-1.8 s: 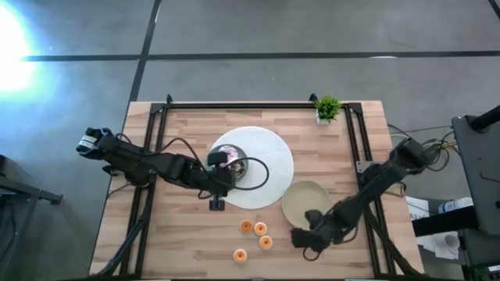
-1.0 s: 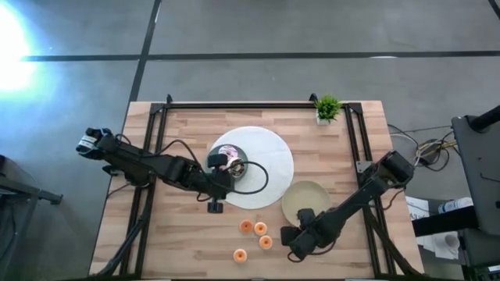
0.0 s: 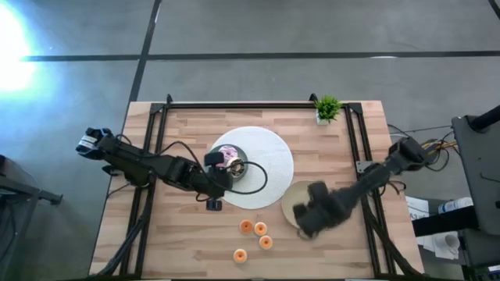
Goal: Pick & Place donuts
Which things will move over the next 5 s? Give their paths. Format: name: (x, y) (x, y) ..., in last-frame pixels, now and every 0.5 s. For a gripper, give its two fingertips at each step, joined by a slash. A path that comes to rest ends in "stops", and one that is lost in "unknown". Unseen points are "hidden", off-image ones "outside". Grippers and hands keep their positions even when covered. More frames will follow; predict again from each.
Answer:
red-iced mini donut: (246, 226) (246, 226) (246, 226) (246, 226) (246, 226) (247, 224) (249, 223) (256, 225) (262, 227) (273, 220) (282, 212)
robot's left gripper: (231, 178)/(231, 184) (228, 180)/(229, 187) (232, 192)/(232, 199) (233, 229)/(230, 235) (248, 227)/(246, 233) (247, 226)/(246, 231) (247, 225)/(246, 229) (247, 223)/(247, 223) (262, 231)/(262, 231) (274, 218)/(274, 218) (279, 214)/(279, 214)
robot's right gripper: (315, 208)/(315, 208) (304, 195)/(306, 194) (292, 188)/(301, 184) (296, 203)/(302, 194) (300, 210)/(305, 201) (303, 213)/(308, 205) (303, 213)/(308, 204) (302, 213)/(308, 205) (294, 222)/(295, 212) (289, 227)/(287, 212) (285, 221)/(283, 206)

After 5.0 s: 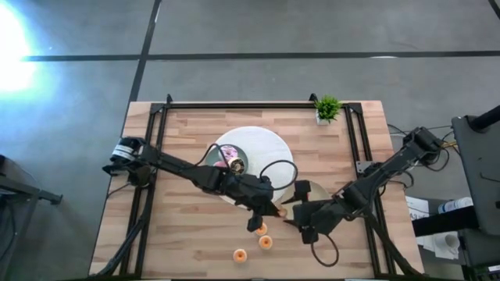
red-iced mini donut: (282, 212) (284, 210) hidden hidden hidden hidden (316, 192) hidden hidden hidden hidden
robot's left gripper: (279, 214)/(279, 214) (280, 210)/(280, 210) (279, 198)/(280, 204) (270, 199)/(272, 207) (269, 203)/(270, 211) (268, 204)/(270, 211) (257, 212)/(257, 221) (256, 227)/(253, 235) (259, 229)/(257, 235) (259, 229)/(258, 232) (270, 218)/(270, 218)
robot's right gripper: (285, 221)/(283, 206) (282, 214)/(281, 207) (289, 212)/(289, 212) (317, 210)/(317, 210) (317, 199)/(318, 198) (319, 194)/(324, 189) (319, 191)/(325, 182) (312, 196)/(315, 185) (309, 195)/(312, 184) (308, 195)/(312, 184) (287, 211)/(285, 198)

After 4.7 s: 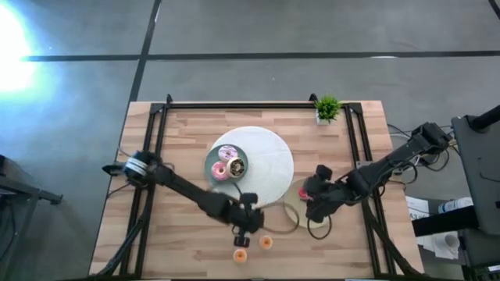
white-iced mini donut: (240, 255) (240, 255) (240, 255) (240, 255) (240, 255) (240, 255) (240, 255) (240, 255) (240, 253) hidden (279, 205)
robot's left gripper: (258, 223)/(258, 223) (273, 211)/(273, 211) (274, 209)/(274, 209) (273, 210)/(273, 210) (267, 182)/(270, 191) (259, 195)/(261, 205) (245, 218)/(245, 228) (240, 255)/(236, 266) (240, 256)/(237, 265) (243, 245)/(243, 245) (273, 213)/(273, 213)
robot's right gripper: (302, 199)/(304, 188) (282, 213)/(280, 199) (280, 213)/(279, 203) (278, 210)/(278, 206) (303, 210)/(303, 210) (322, 218)/(323, 217) (324, 209)/(328, 204) (313, 194)/(316, 184) (313, 190)/(316, 180) (303, 199)/(303, 189) (288, 214)/(284, 203)

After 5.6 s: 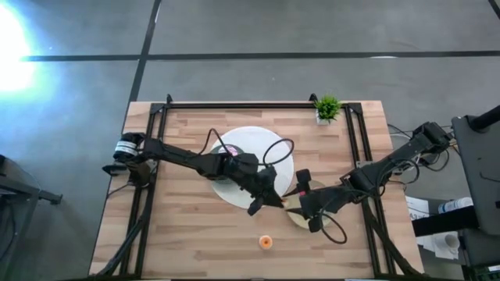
white-iced mini donut: (286, 204) (287, 201) hidden hidden hidden hidden hidden hidden (291, 176) (299, 165) (303, 155)
robot's left gripper: (284, 205)/(284, 205) (286, 200)/(286, 200) (276, 169)/(280, 177) (268, 187)/(271, 197) (259, 199)/(262, 210) (258, 201)/(261, 211) (257, 201)/(260, 212) (275, 200)/(278, 209) (283, 190)/(285, 196) (288, 166)/(287, 164) (287, 159)/(285, 155)
robot's right gripper: (286, 210)/(283, 199) (286, 205)/(285, 200) (308, 210)/(308, 209) (313, 220)/(314, 214) (307, 216)/(308, 209) (310, 219)/(310, 211) (311, 216)/(311, 216) (294, 180)/(294, 180) (294, 174)/(294, 174) (303, 163)/(303, 163) (308, 152)/(308, 152)

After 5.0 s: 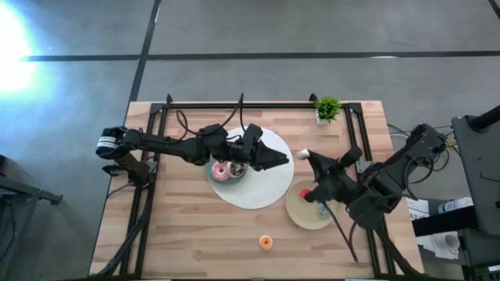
white-iced mini donut: (303, 155) (301, 153) (296, 190) (288, 192) (287, 193) (285, 194) (285, 197) (284, 201) (290, 203) (301, 204) (304, 203)
robot's left gripper: (287, 159)/(285, 155) (281, 172)/(282, 180) (274, 178)/(273, 191) (273, 187)/(271, 199) (280, 185)/(278, 197) (283, 189)/(281, 200) (284, 192)/(283, 194) (282, 195)/(282, 195) (290, 195)/(290, 196) (298, 199)/(298, 199) (305, 205)/(305, 205)
robot's right gripper: (308, 152)/(308, 152) (303, 149)/(303, 149) (296, 190)/(296, 190) (289, 193)/(289, 193) (287, 193)/(287, 193) (286, 193)/(286, 193) (285, 191)/(285, 191) (283, 185)/(286, 183) (306, 161)/(310, 158) (308, 160)/(312, 155) (312, 155)/(316, 150)

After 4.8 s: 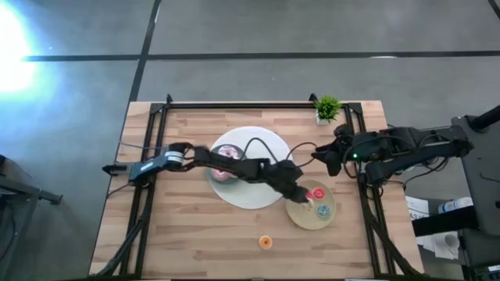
white-iced mini donut: (307, 204) (298, 202) hidden hidden (297, 193) stops
orange mini donut: (266, 242) (266, 242) (266, 242) (266, 242) (266, 242) (266, 242) (266, 242) (266, 240) (268, 237) (270, 233) (266, 240)
robot's left gripper: (307, 201)/(307, 201) (297, 203)/(297, 203) (296, 194)/(296, 194) (294, 187)/(298, 192) (287, 192)/(288, 201) (268, 223)/(267, 231) (261, 244)/(259, 253) (262, 244)/(259, 252) (265, 246)/(261, 253) (268, 237)/(268, 239) (266, 240)/(266, 240)
robot's right gripper: (311, 156)/(315, 151) (313, 155)/(316, 151) (313, 155)/(316, 151) (313, 156)/(317, 151) (312, 158)/(316, 153) (310, 166)/(313, 159) (311, 170)/(314, 163) (300, 175)/(304, 169) (299, 175)/(303, 170) (299, 176)/(303, 170) (299, 199)/(300, 191)

